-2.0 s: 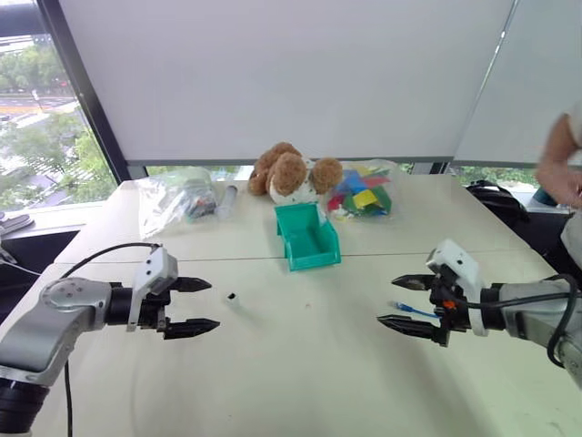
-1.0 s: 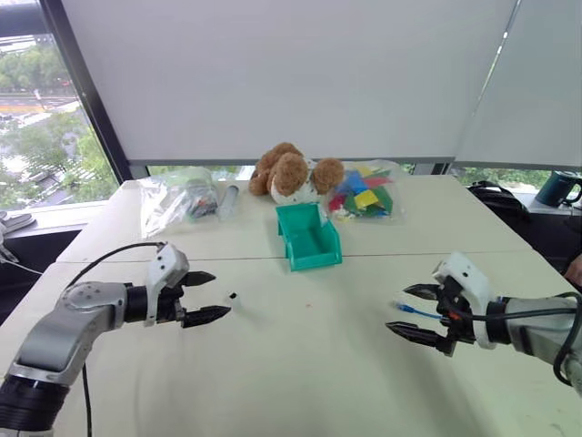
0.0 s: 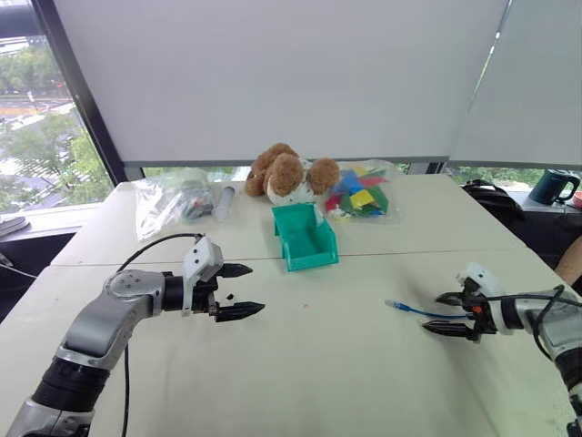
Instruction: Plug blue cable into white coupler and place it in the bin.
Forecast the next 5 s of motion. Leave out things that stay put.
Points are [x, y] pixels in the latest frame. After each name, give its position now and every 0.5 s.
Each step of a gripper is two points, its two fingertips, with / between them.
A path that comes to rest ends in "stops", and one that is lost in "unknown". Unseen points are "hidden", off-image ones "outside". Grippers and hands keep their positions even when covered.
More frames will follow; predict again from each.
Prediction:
blue ethernet cable: [450, 316] [452, 325] [350, 328] [340, 330] [346, 330] [348, 319] [362, 286] [365, 277] [368, 256] [366, 233] [354, 232]
left gripper: [253, 270]/[266, 306] [252, 271]/[265, 307] [271, 285]/[276, 326] [286, 313]/[286, 357] [296, 321]/[296, 361] [303, 322]/[303, 329] [312, 295]/[313, 302] [312, 292]/[313, 300] [291, 278]/[297, 294] [236, 250]/[254, 285] [217, 276]/[237, 306]
right gripper: [435, 300]/[422, 325] [420, 313]/[419, 317] [323, 333]/[323, 338] [316, 313]/[320, 352] [346, 309]/[340, 354] [356, 329]/[335, 358] [309, 300]/[308, 303] [313, 285]/[312, 288] [317, 283]/[316, 286] [313, 274]/[312, 278] [304, 278]/[303, 281]

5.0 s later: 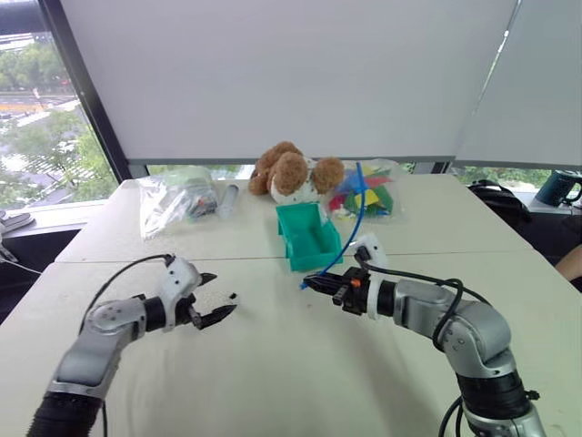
blue ethernet cable: [354, 232] [356, 233] [337, 242] [320, 255] [295, 272] [270, 290] [259, 302] [264, 301] [269, 288] [297, 211] [302, 194]
small white coupler: [233, 300] [233, 300] [274, 312] [299, 324] [300, 326] [300, 327] [295, 329] [292, 333] [291, 340] [297, 277] [300, 253]
left gripper: [217, 276]/[237, 306] [237, 291]/[250, 309] [284, 309]/[290, 323] [313, 325]/[315, 337] [313, 326]/[315, 338] [314, 327]/[315, 339] [308, 329]/[310, 341] [305, 333]/[306, 345] [287, 312]/[290, 346] [247, 286]/[260, 318] [239, 279]/[256, 307]
right gripper: [304, 278]/[303, 281] [307, 277]/[306, 280] [306, 287]/[305, 292] [303, 299]/[302, 305] [294, 308]/[294, 313] [285, 317]/[286, 322] [278, 321]/[280, 325] [282, 321]/[283, 327] [284, 321]/[285, 328] [296, 258]/[296, 263] [298, 238]/[298, 242]

